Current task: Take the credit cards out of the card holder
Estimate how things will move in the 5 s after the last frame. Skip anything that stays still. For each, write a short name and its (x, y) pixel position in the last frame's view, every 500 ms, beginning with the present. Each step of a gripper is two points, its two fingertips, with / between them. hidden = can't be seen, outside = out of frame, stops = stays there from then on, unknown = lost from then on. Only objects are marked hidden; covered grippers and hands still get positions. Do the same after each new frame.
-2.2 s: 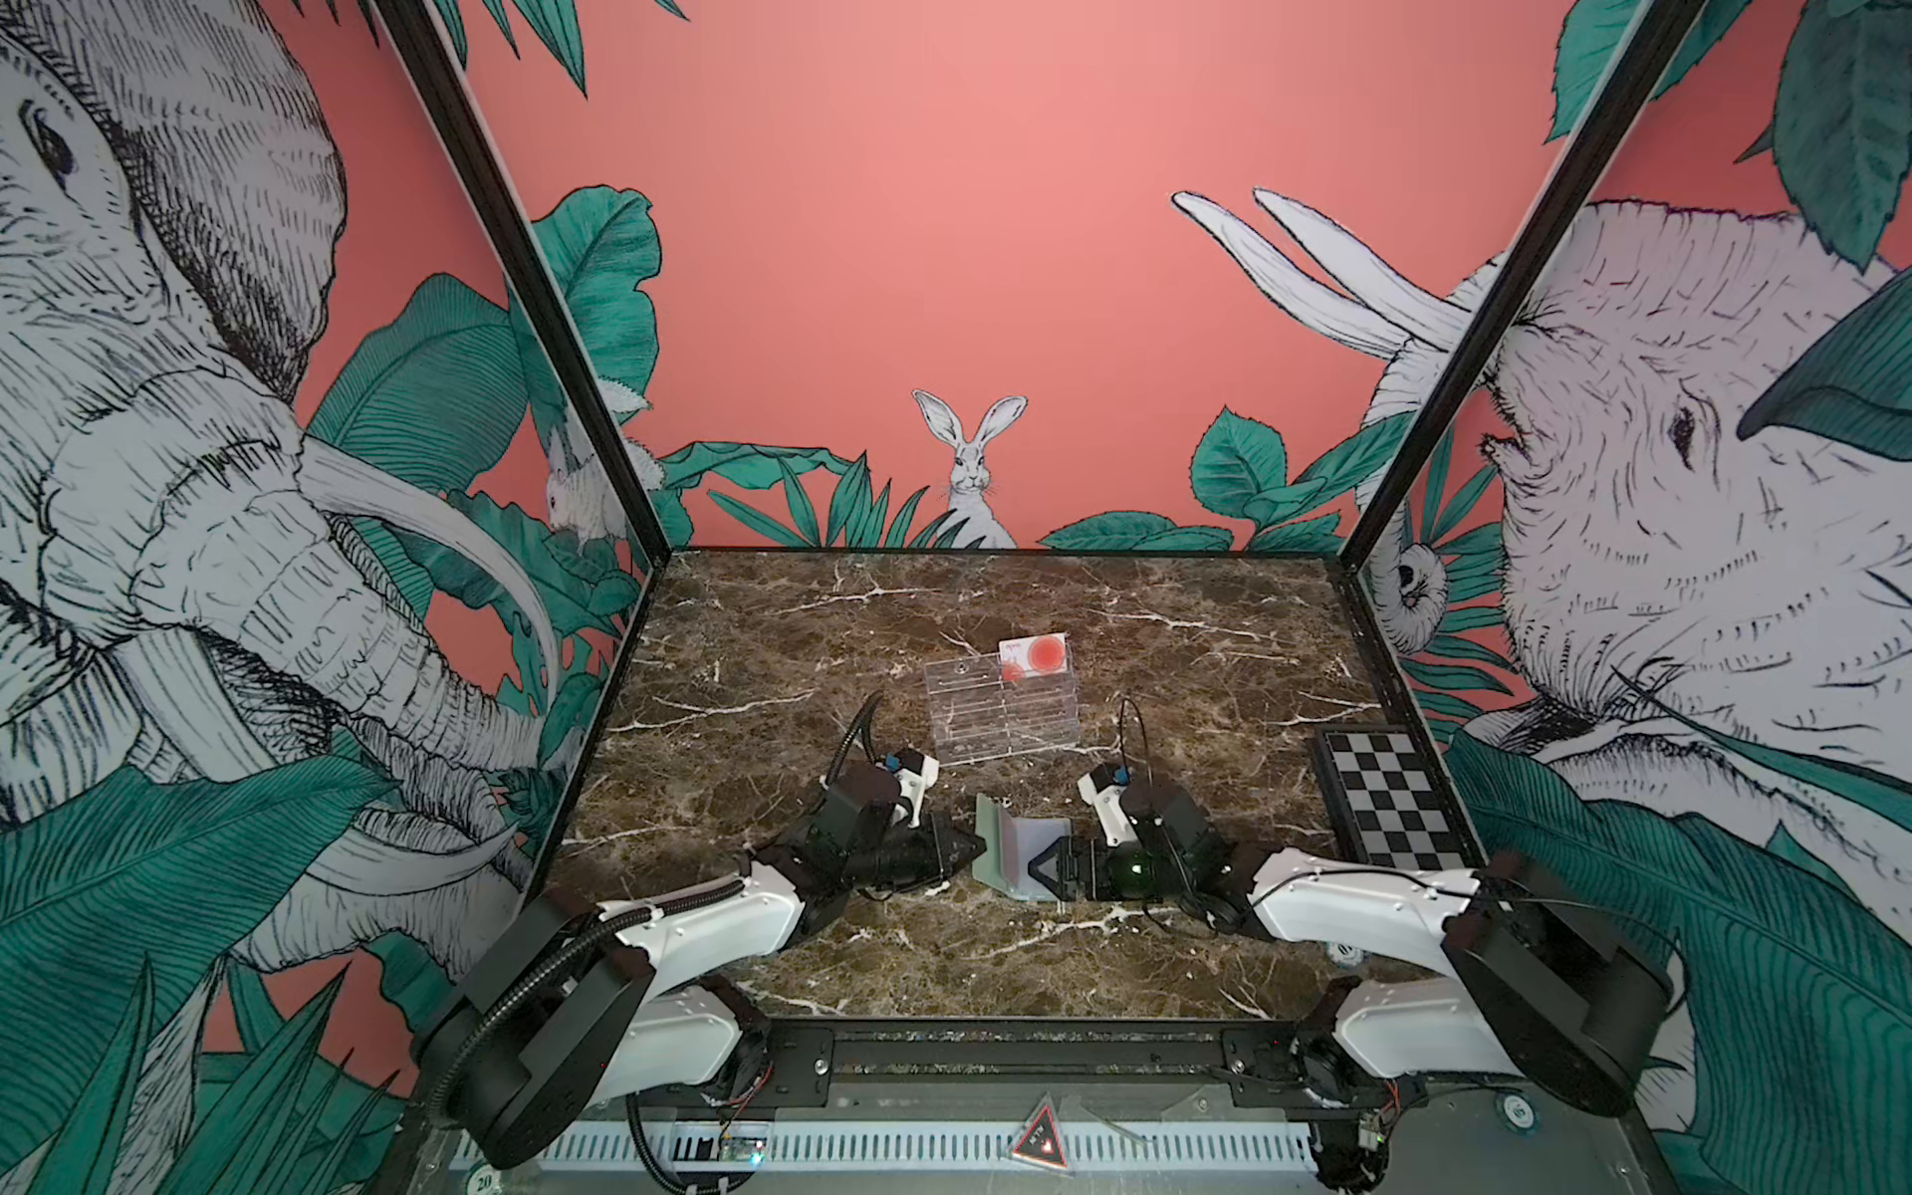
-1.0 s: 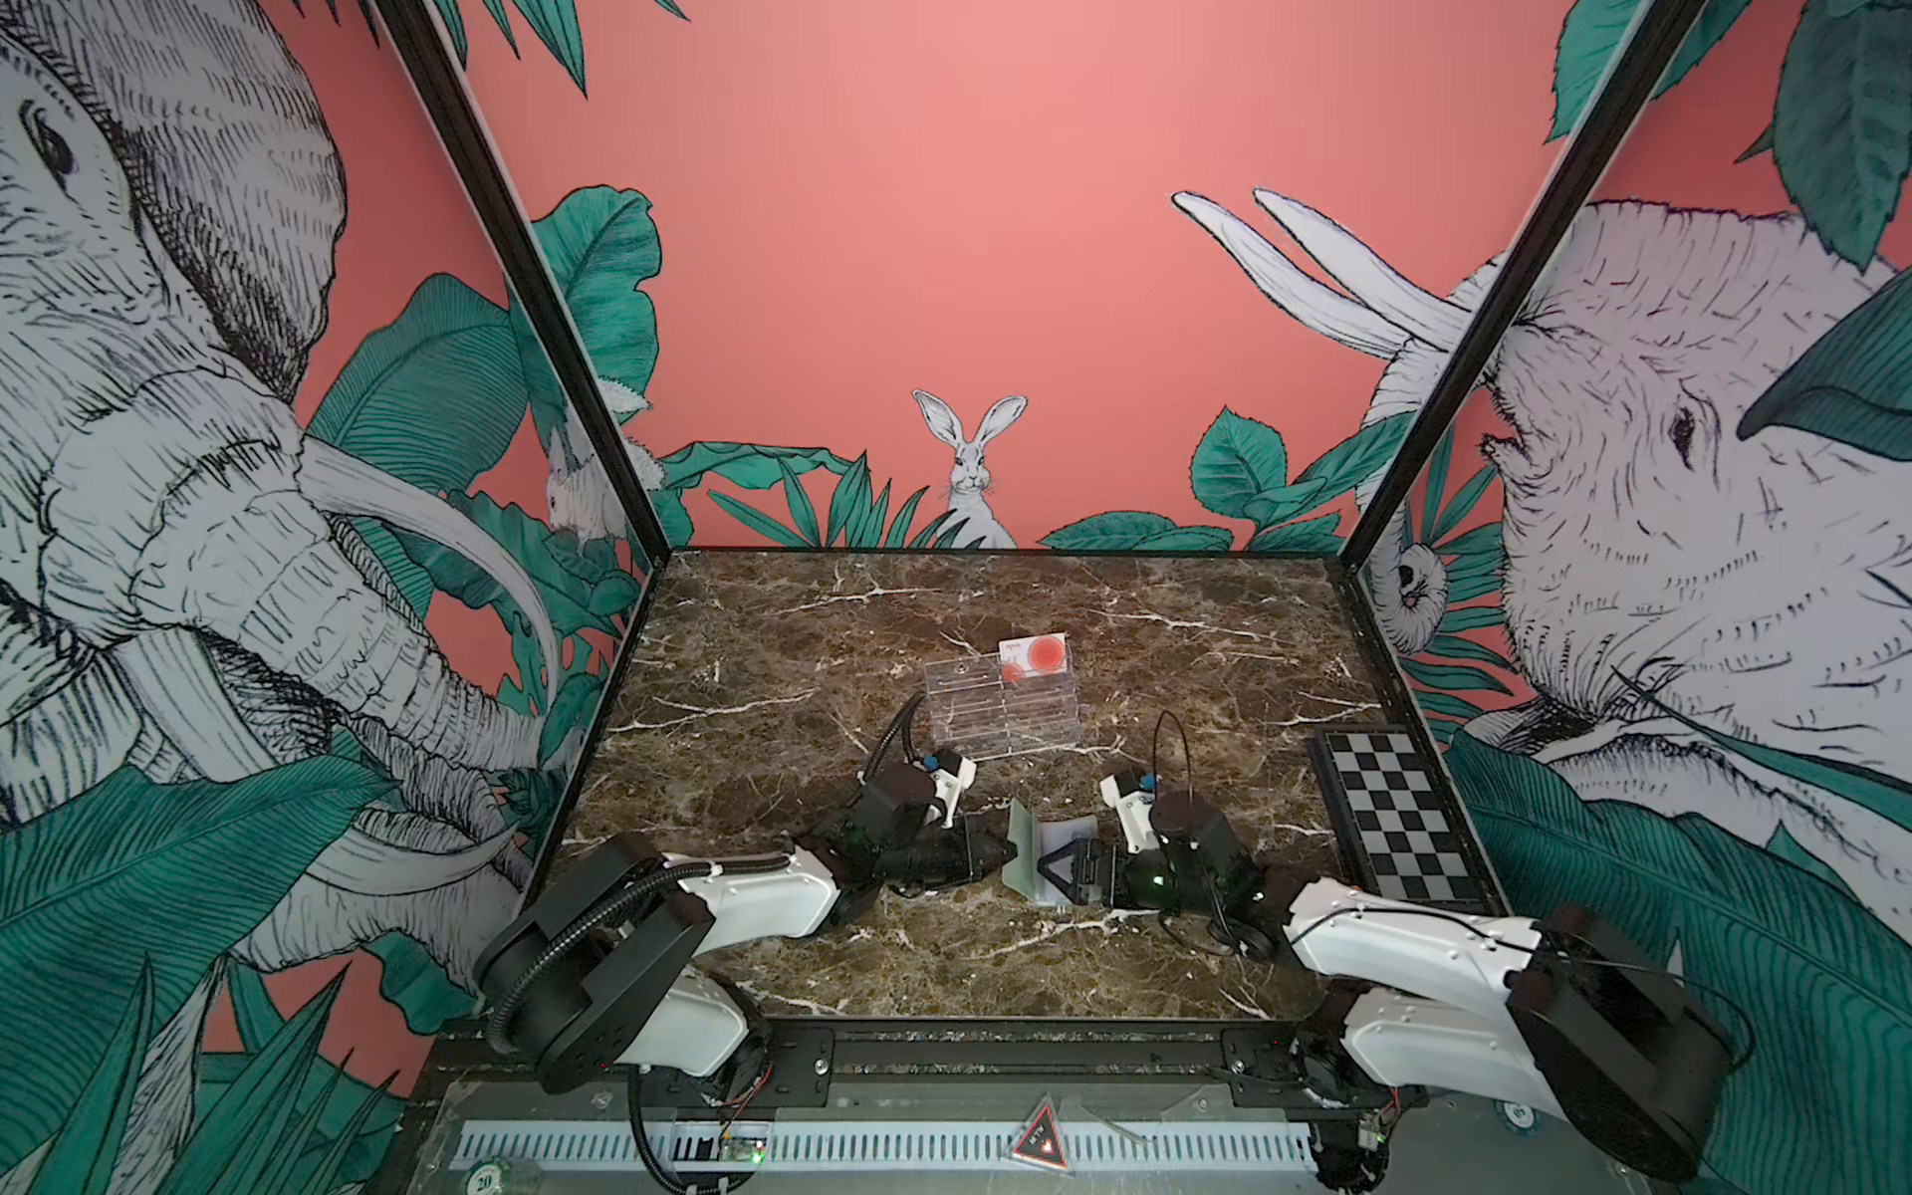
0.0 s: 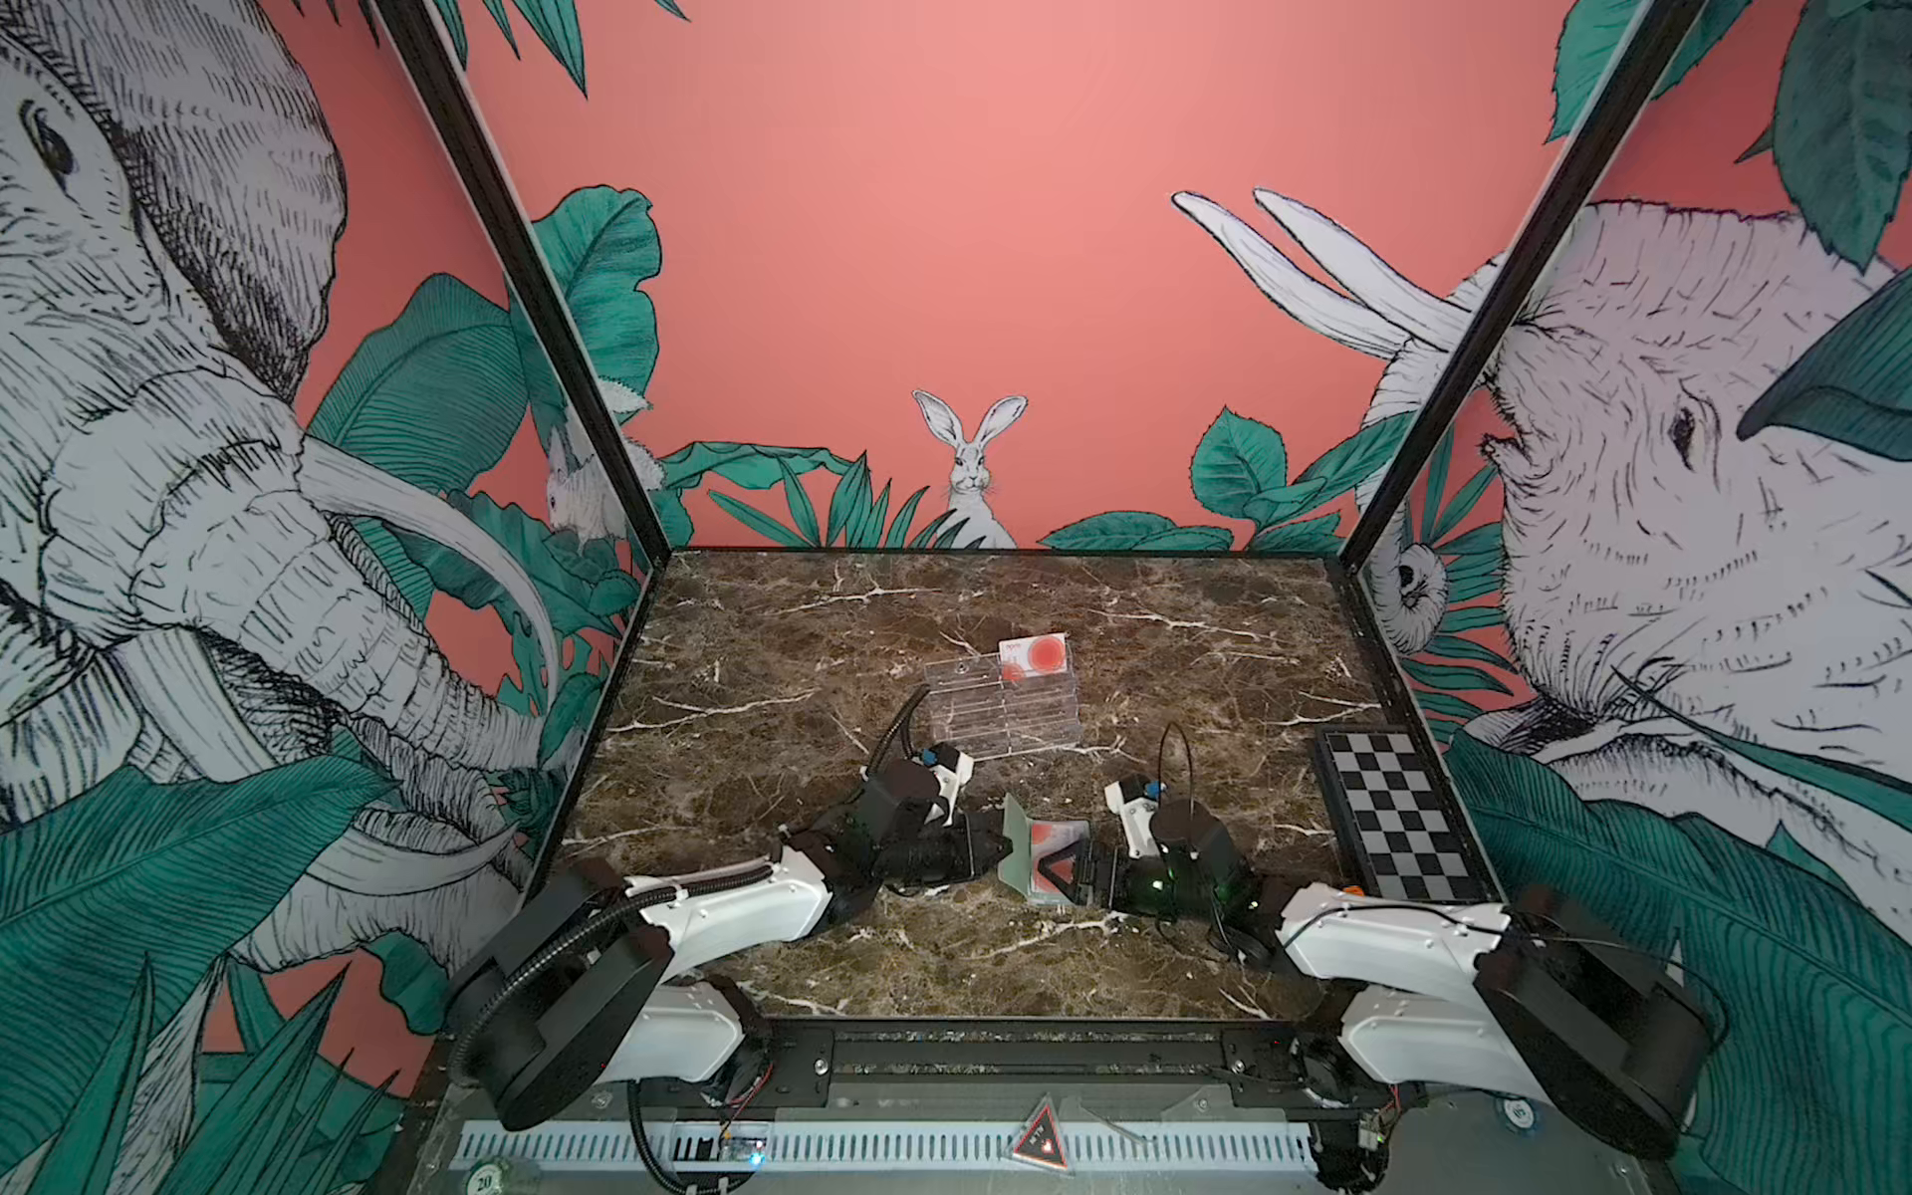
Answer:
robot's left gripper: (1012, 849)/(1012, 849) (973, 863)/(992, 860) (930, 836)/(979, 829) (936, 803)/(986, 797) (970, 818)/(1014, 807) (992, 841)/(1032, 828) (994, 863)/(1028, 850) (992, 871)/(1024, 858) (1001, 878)/(1028, 865) (1010, 878)/(1031, 869) (1018, 877)/(1032, 870)
robot's right gripper: (1042, 869)/(1085, 879) (1081, 850)/(1127, 865) (1142, 828)/(1188, 841) (1150, 805)/(1205, 811) (1121, 782)/(1155, 783) (1115, 788)/(1134, 788) (1086, 818)/(1092, 817) (1068, 844)/(1068, 844) (1074, 872)/(1074, 872) stops

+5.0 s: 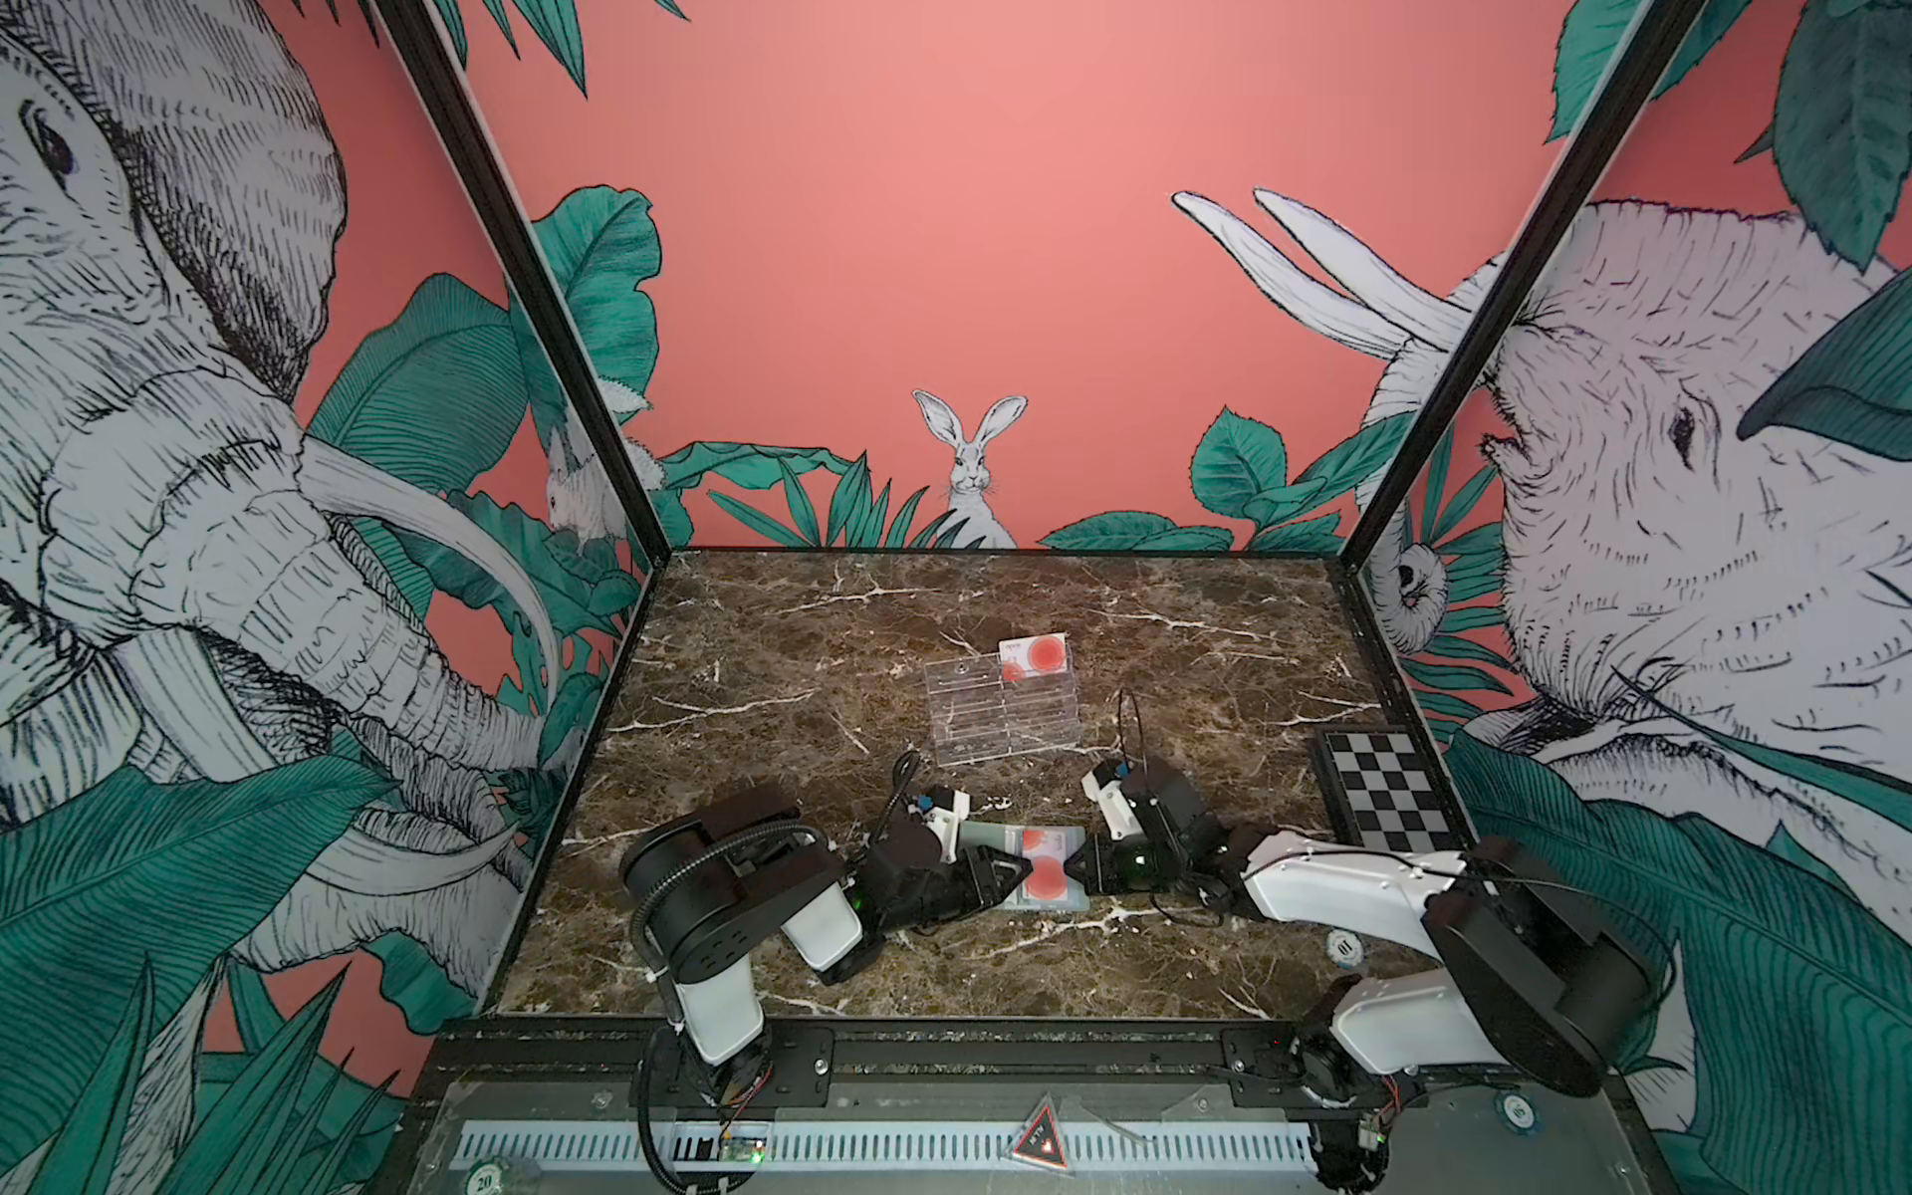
red and white credit card: (1043, 863) (1039, 863) (1036, 863) (1032, 863) (1022, 863) (1012, 863) (1013, 852) (1058, 796) (1092, 755) (1118, 724) (1134, 722)
robot's left gripper: (1018, 877)/(1032, 870) (1020, 878)/(1031, 872) (1023, 877)/(1031, 872) (1029, 874)/(1029, 874) (1025, 876)/(1025, 876) (1012, 873)/(1012, 873) (997, 870)/(997, 870) (1022, 825)/(1022, 825) (1106, 742)/(1106, 742) (1115, 724)/(1115, 724) (1115, 726)/(1118, 721)
robot's right gripper: (1064, 870)/(1065, 870) (1057, 872)/(1058, 872) (1054, 874)/(1055, 874) (1052, 873)/(1052, 873) (1058, 873)/(1058, 873) (1061, 872)/(1062, 872) (1063, 852)/(1077, 850) (1086, 789)/(1135, 780) (1133, 724)/(1164, 728) (1128, 710)/(1139, 716) (1131, 716)/(1131, 716)

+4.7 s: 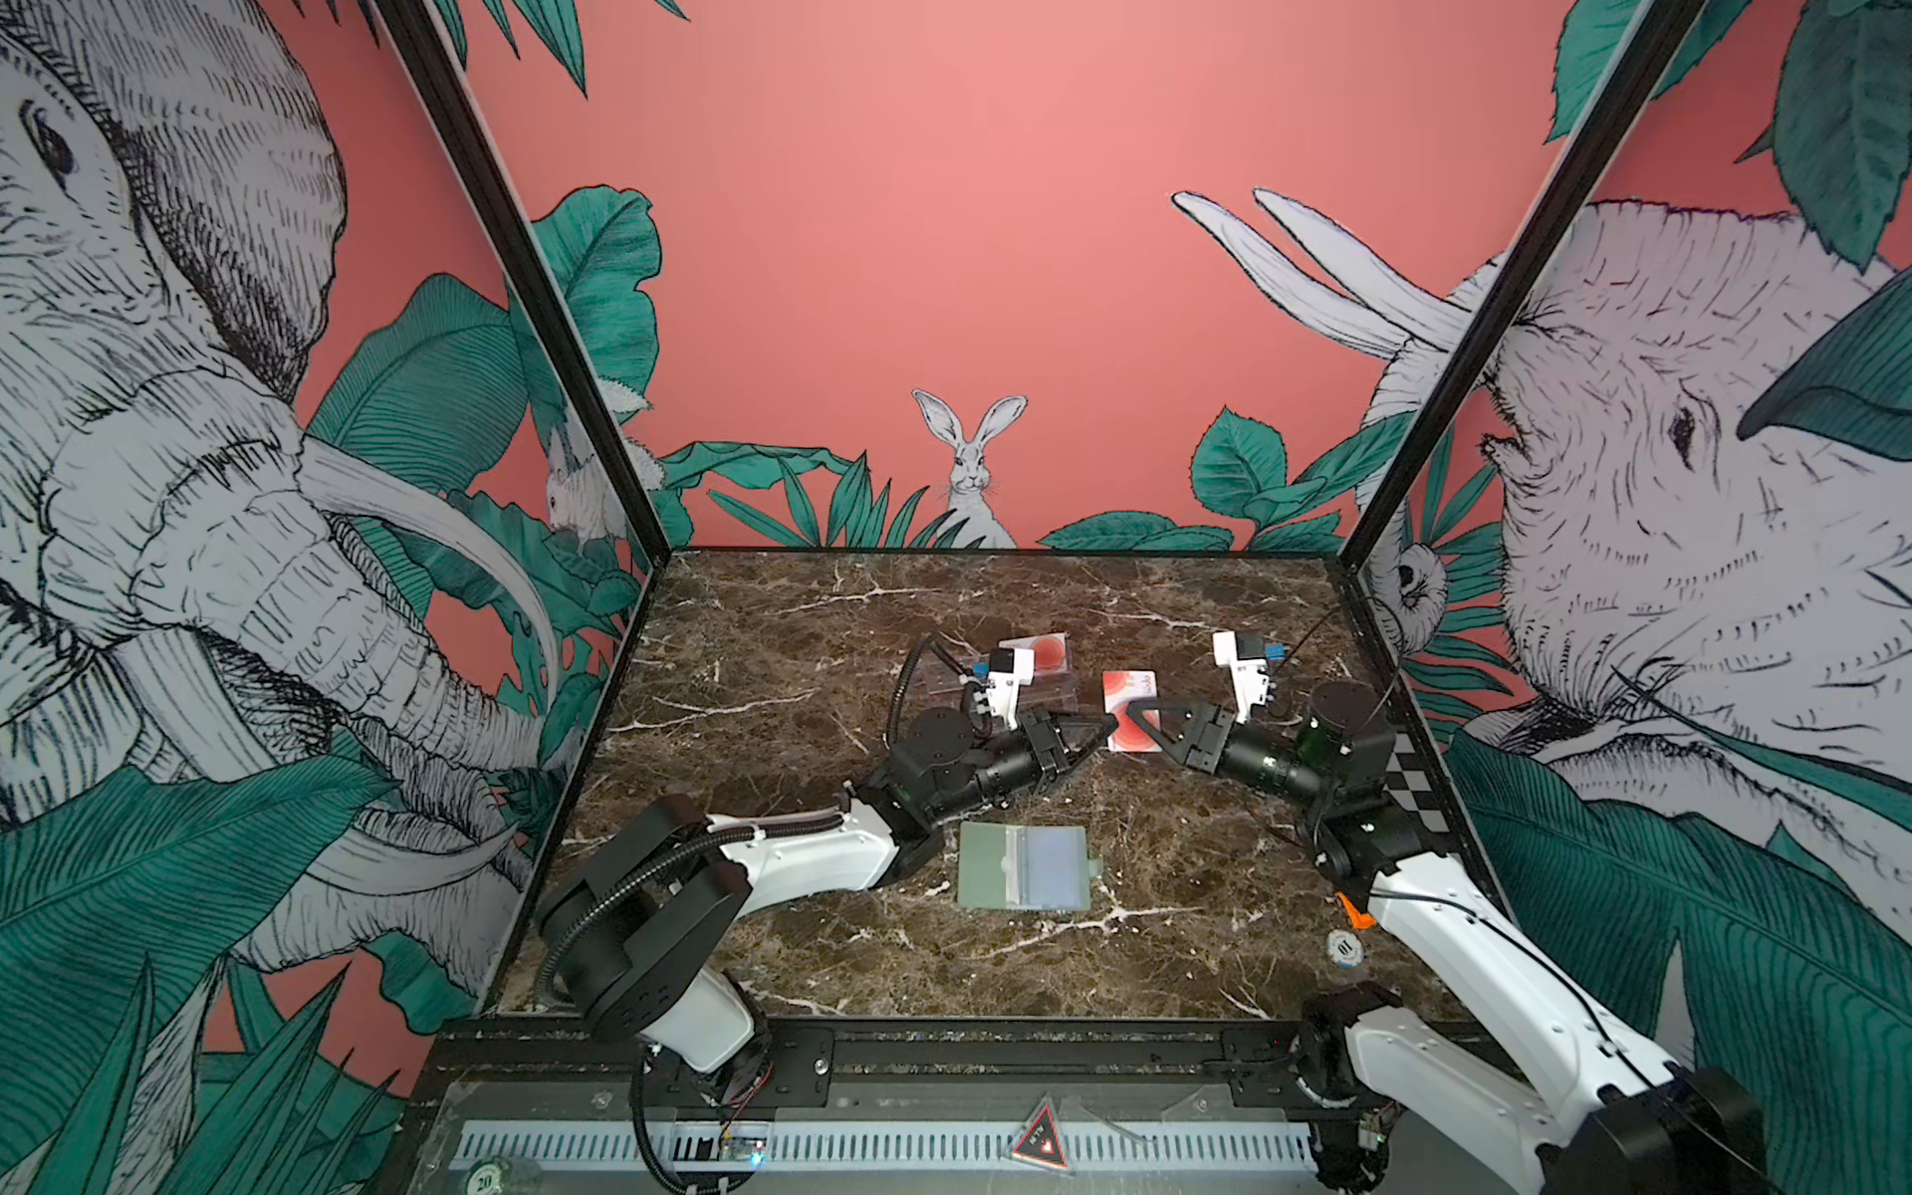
red and white credit card: (1129, 711) (1137, 729) (1144, 747) (1159, 759) (1157, 756) (1147, 731) (1132, 690) (1098, 652) (1049, 639) (1040, 644) (1034, 649)
robot's left gripper: (1116, 722)/(1116, 722) (1101, 732)/(1113, 712) (1000, 694)/(1050, 699) (939, 705)/(1006, 738) (912, 719)/(979, 771) (889, 734)/(958, 787) (860, 742)/(934, 786) (854, 748)/(929, 789) stops
robot's right gripper: (1129, 711)/(1134, 714) (1132, 720)/(1132, 720) (1145, 750)/(1146, 750) (1158, 763)/(1159, 763) (1159, 760)/(1159, 760) (1148, 737)/(1148, 737) (1132, 694)/(1133, 693) (1105, 654)/(1105, 654) (1060, 635)/(1060, 634) (1042, 636)/(1042, 635) (1035, 652)/(1035, 651)

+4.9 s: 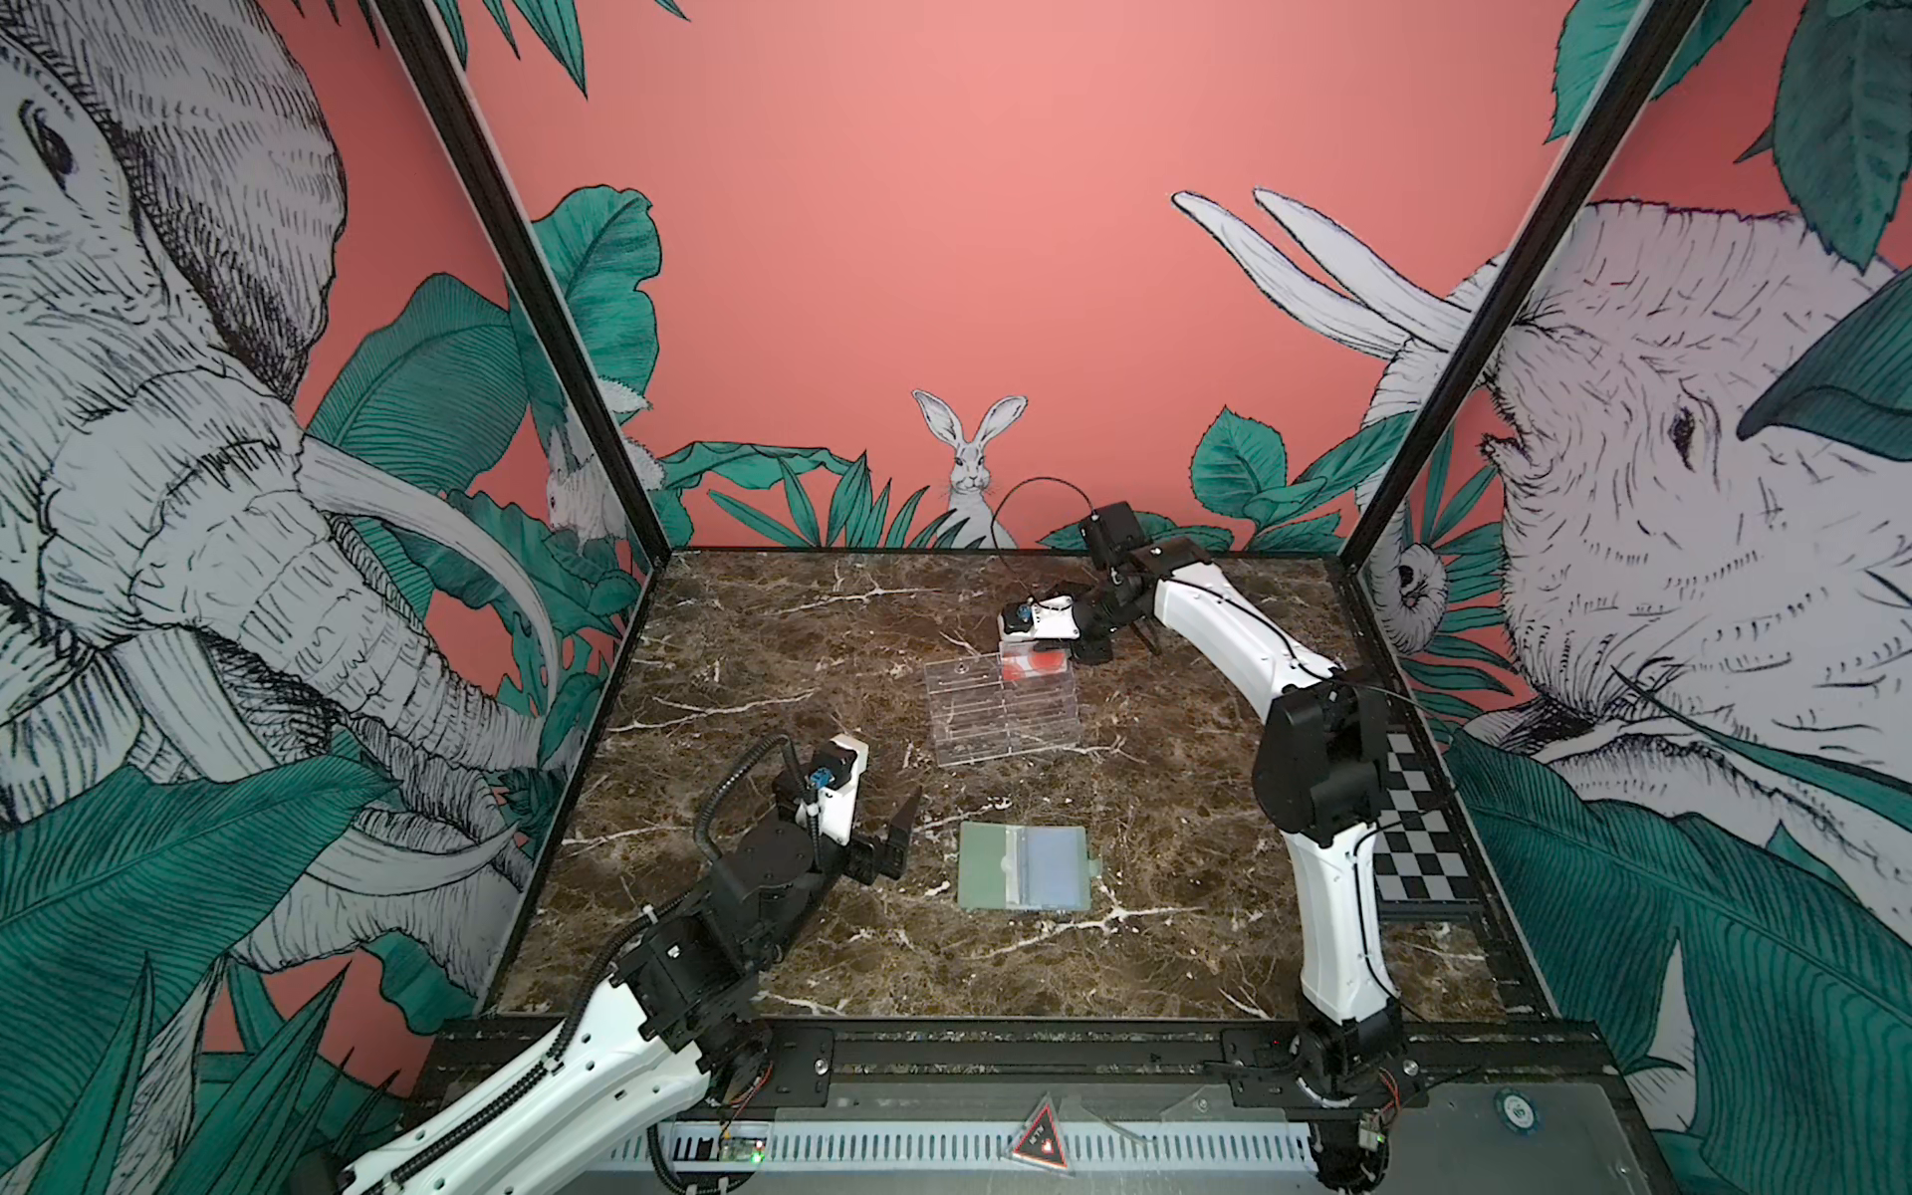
robot's left gripper: (842, 757)/(918, 791) (844, 755)/(920, 788) (844, 754)/(920, 788) (854, 760)/(928, 792) (870, 794)/(938, 815) (837, 797)/(907, 815) (812, 807)/(887, 814) (789, 763)/(865, 758) (700, 749)/(784, 731) (697, 745)/(773, 736) (736, 712)/(807, 714)
robot's right gripper: (1033, 648)/(1033, 647) (1038, 657)/(1038, 656) (1029, 658)/(1026, 646) (1031, 644)/(1032, 610) (1083, 655)/(1121, 608) (1170, 727)/(1233, 695) (1186, 764)/(1249, 755) (1202, 762)/(1270, 766) (1230, 736)/(1299, 747) (1236, 738)/(1306, 744) (1227, 731)/(1296, 732)

